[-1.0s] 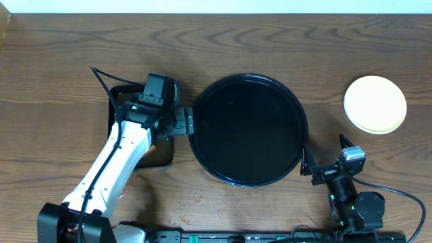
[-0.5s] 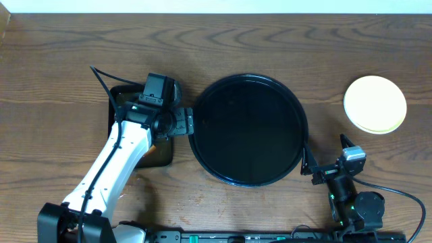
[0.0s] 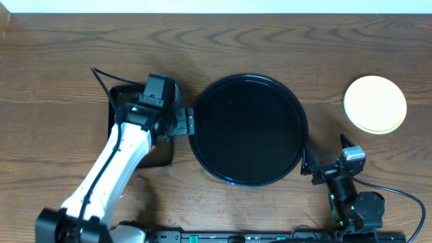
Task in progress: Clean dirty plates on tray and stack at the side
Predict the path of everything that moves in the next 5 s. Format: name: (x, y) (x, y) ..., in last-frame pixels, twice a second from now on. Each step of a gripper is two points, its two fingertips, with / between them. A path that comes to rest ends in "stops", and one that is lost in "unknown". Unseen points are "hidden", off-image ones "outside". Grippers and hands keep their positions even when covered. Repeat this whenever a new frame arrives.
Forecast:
robot's left gripper: (165, 124)/(192, 124) (132, 130)/(164, 130) (111, 141)/(141, 135) (118, 142)/(145, 136) stops

